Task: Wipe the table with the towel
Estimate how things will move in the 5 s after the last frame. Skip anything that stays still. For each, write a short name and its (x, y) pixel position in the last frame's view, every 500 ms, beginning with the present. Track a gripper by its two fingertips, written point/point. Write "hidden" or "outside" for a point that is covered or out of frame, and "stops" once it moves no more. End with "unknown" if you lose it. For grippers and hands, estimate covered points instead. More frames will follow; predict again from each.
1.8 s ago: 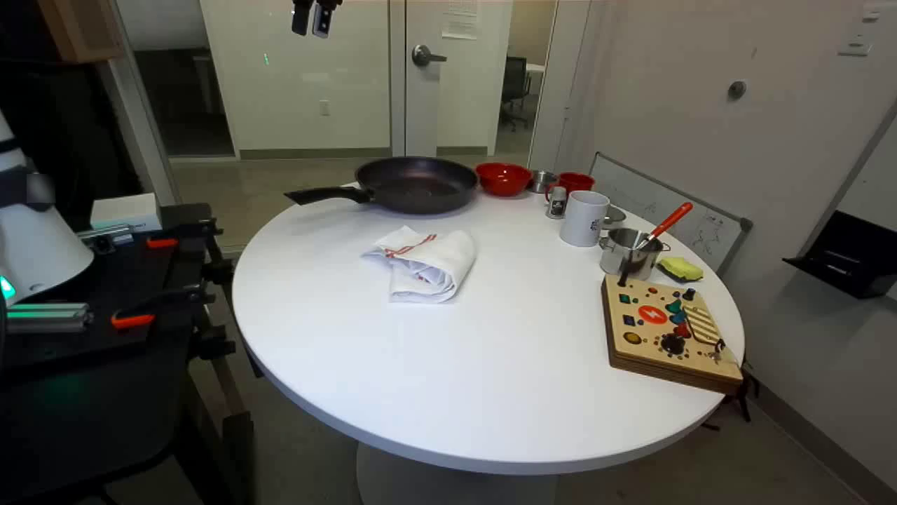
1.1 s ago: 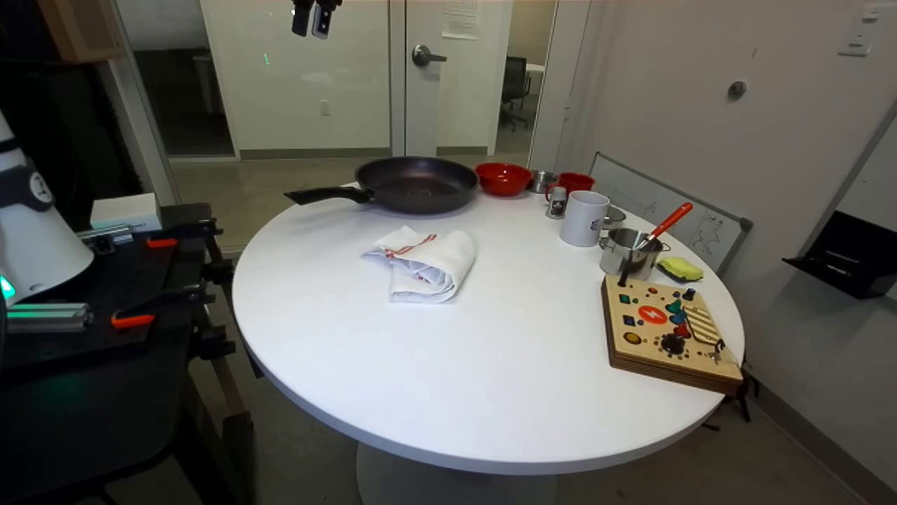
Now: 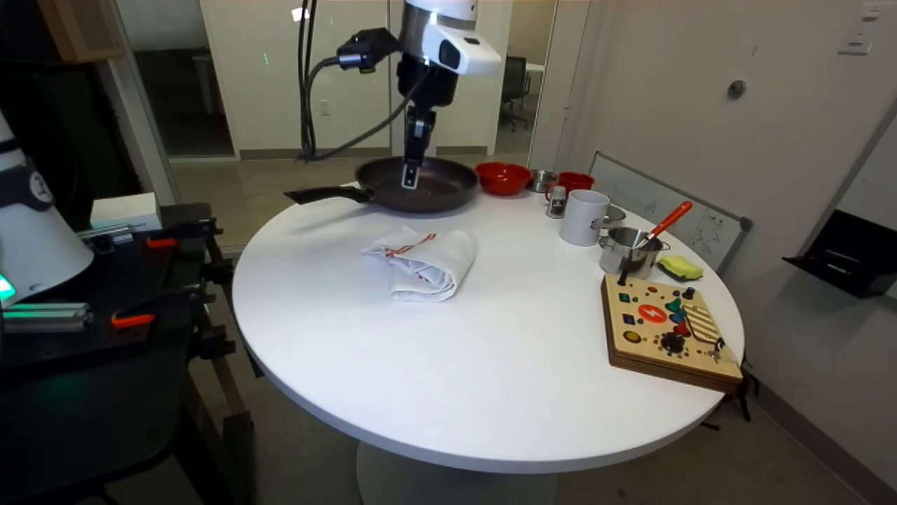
gripper: (409, 188)/(413, 164) (425, 155)/(410, 139) (439, 168)/(415, 166) (445, 212)/(423, 207) (445, 216)/(424, 209) (456, 235)/(440, 224) (459, 249)/(446, 234) (452, 256)/(441, 239) (442, 267)/(429, 249) (436, 264)/(427, 254) (430, 256)/(427, 252)

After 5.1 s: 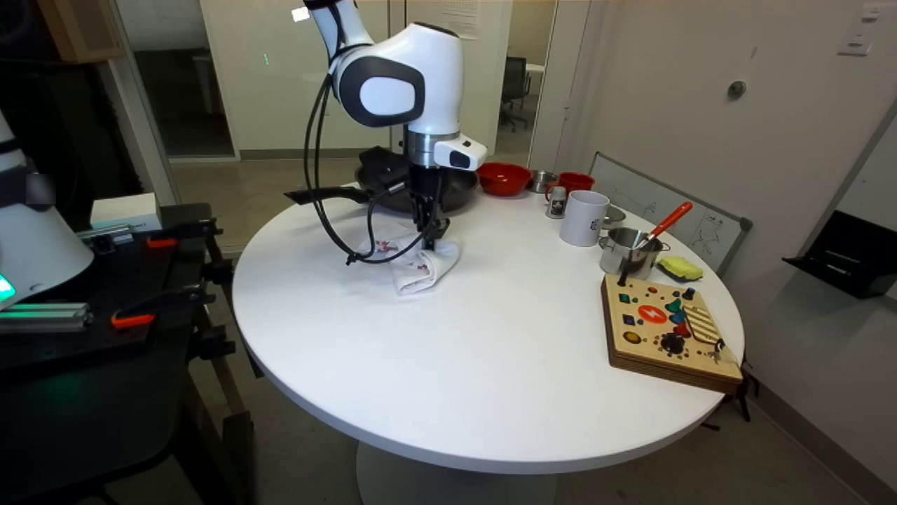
white towel with red stripes: (418, 257) (418, 258) (425, 276) (422, 311) (418, 330) (427, 303) (441, 267) (450, 267) (458, 268) (465, 279) (468, 311)
gripper: (429, 254)/(425, 250) (428, 254)/(425, 251) (436, 272)/(434, 269) (436, 308)/(437, 304) (429, 339)/(431, 335) (442, 322)/(443, 318) (448, 257)/(446, 253) (441, 230)/(438, 227) (459, 244)/(457, 241) (480, 276)/(479, 273) (487, 320)/(488, 316)

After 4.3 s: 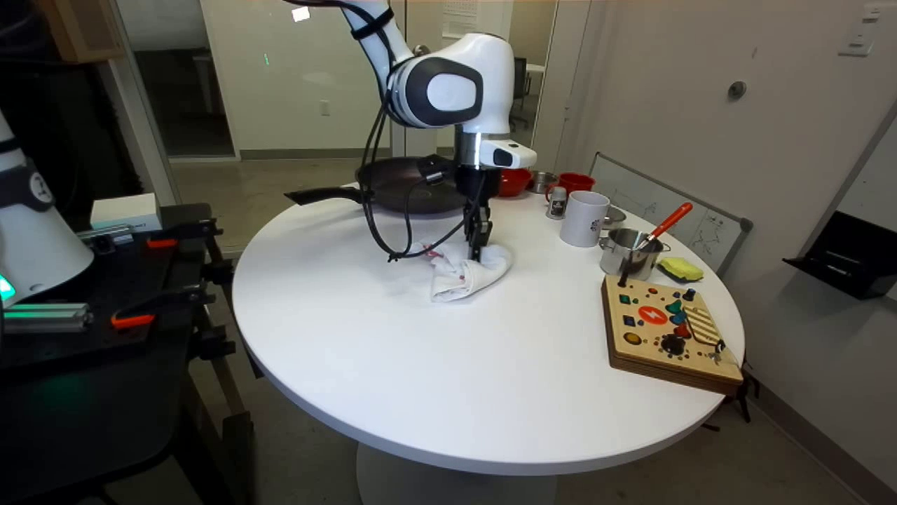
white towel with red stripes: (464, 268) (467, 300) (470, 333) (474, 360) (491, 313) (485, 255) (467, 224) (495, 238) (519, 266) (538, 314) (554, 360)
gripper: (474, 264)/(473, 262) (487, 303)/(486, 299) (486, 355)/(487, 350) (486, 364)/(488, 359) (503, 308)/(502, 304) (495, 250)/(493, 247) (483, 221)/(480, 218) (500, 227)/(497, 224) (535, 256)/(532, 253) (560, 300)/(557, 297) (563, 355)/(561, 352)

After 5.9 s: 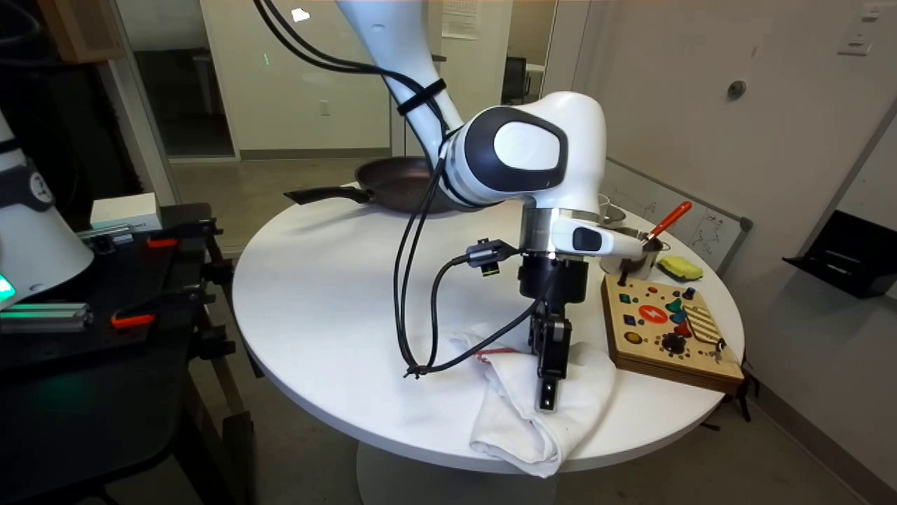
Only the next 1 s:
gripper: (545, 409)/(538, 390) (602, 364)/(587, 342) (582, 290)/(578, 265)

